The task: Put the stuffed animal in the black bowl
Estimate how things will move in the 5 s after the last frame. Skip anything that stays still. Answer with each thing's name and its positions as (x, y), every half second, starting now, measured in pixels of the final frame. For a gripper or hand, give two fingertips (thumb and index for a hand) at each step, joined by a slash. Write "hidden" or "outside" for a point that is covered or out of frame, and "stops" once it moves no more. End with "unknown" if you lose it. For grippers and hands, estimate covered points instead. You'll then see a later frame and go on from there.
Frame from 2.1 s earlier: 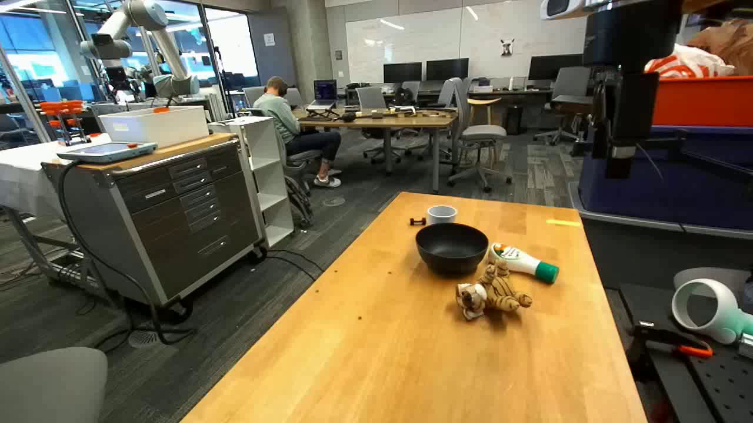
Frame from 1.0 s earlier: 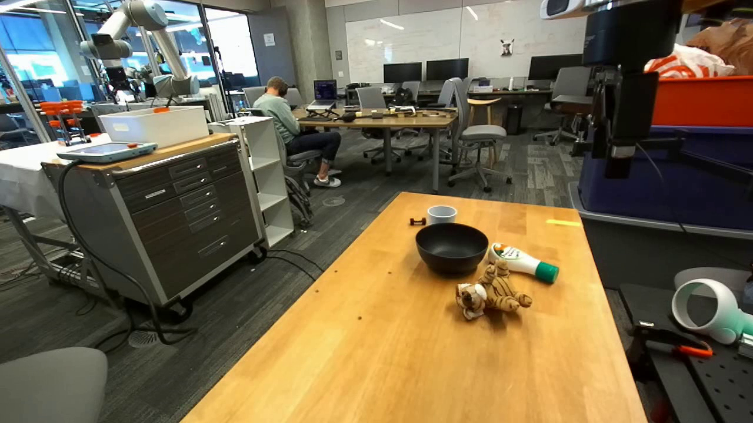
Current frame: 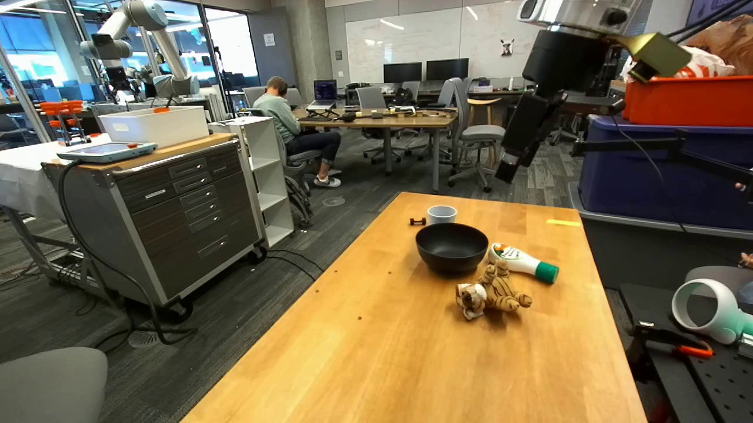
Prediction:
stuffed tiger toy: (493, 294) (493, 294) (493, 294) (493, 294) (493, 294) (493, 294) (493, 293) (492, 291) (491, 290) (483, 284) (454, 258)
human hand: (744, 184)/(737, 187) (725, 201)/(716, 205) (718, 220)/(708, 224) (721, 235)/(710, 239) (725, 241)/(714, 247) (728, 248)/(717, 254) (732, 249)/(722, 254) (737, 248)/(728, 253) (743, 242)/(734, 247) (751, 207)/(744, 210) outside
gripper: (520, 165)/(502, 180) (509, 188)/(484, 205) (492, 206)/(465, 226) (488, 224)/(461, 245) (492, 236)/(466, 259) (499, 244)/(474, 269) (504, 248)/(480, 274) (500, 258)/(484, 275) (491, 266)/(489, 268) (482, 262)/(481, 264) (455, 230)/(454, 232)

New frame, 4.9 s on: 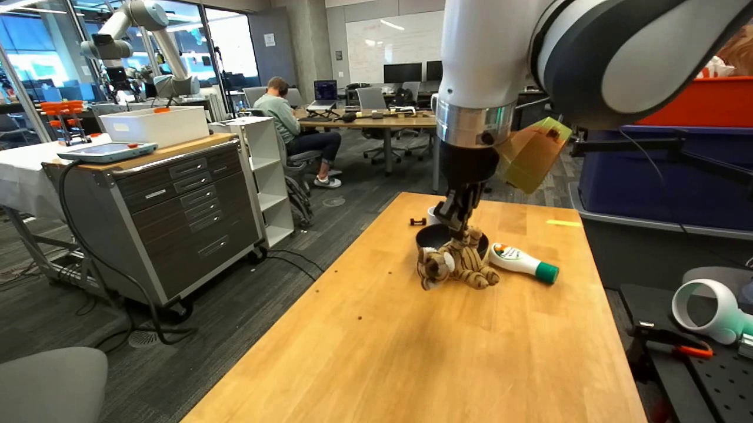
stuffed tiger toy: (456, 262) (441, 228) (428, 175) (421, 129) (427, 129) (433, 129) (434, 123) (435, 127) (438, 145) (438, 174) (437, 195)
human hand: outside (749, 140)/(743, 144) (730, 127)/(718, 132) (710, 124)/(695, 136) (716, 118)/(702, 129) (721, 111)/(708, 122) (738, 93)/(727, 105) outside (725, 112)/(711, 124) (716, 137)/(702, 148) (714, 156)/(700, 166)
gripper: (457, 234)/(456, 236) (445, 195)/(443, 197) (438, 139)/(436, 140) (432, 88)/(430, 88) (441, 76)/(439, 76) (449, 99)/(447, 99) (444, 92)/(442, 92) (446, 97)/(443, 97) (449, 120)/(447, 120) (447, 153)/(445, 154) (442, 175)/(440, 176)

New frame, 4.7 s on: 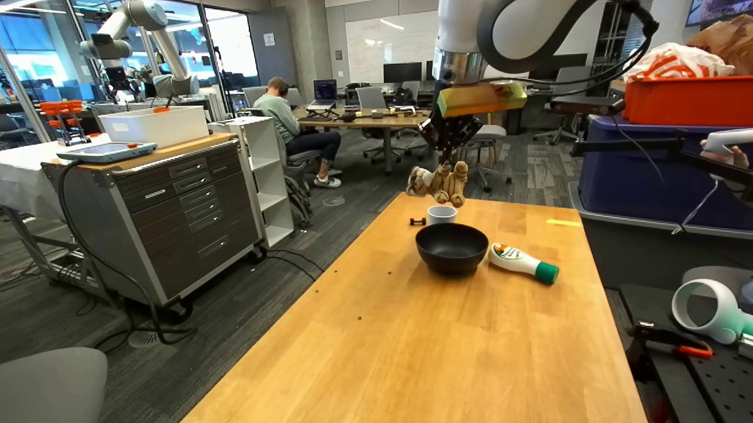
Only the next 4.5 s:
stuffed tiger toy: (438, 184) (437, 200) (439, 208) (441, 215) (444, 222) (444, 225) (447, 235) (449, 244) stops
human hand: (715, 143)/(701, 154) (713, 162)/(699, 173) (713, 167)/(699, 177) (712, 171)/(699, 180) (712, 175)/(699, 183) (709, 183)/(697, 194) (709, 185)/(696, 196) (715, 171)/(702, 179) (730, 143)/(718, 145) outside
gripper: (445, 162)/(443, 163) (442, 180)/(440, 181) (444, 192)/(442, 193) (447, 201)/(445, 202) (447, 203)/(445, 204) (448, 205)/(446, 206) (450, 211)/(448, 212) (458, 204)/(437, 214) (459, 190)/(425, 205) (447, 170)/(414, 186)

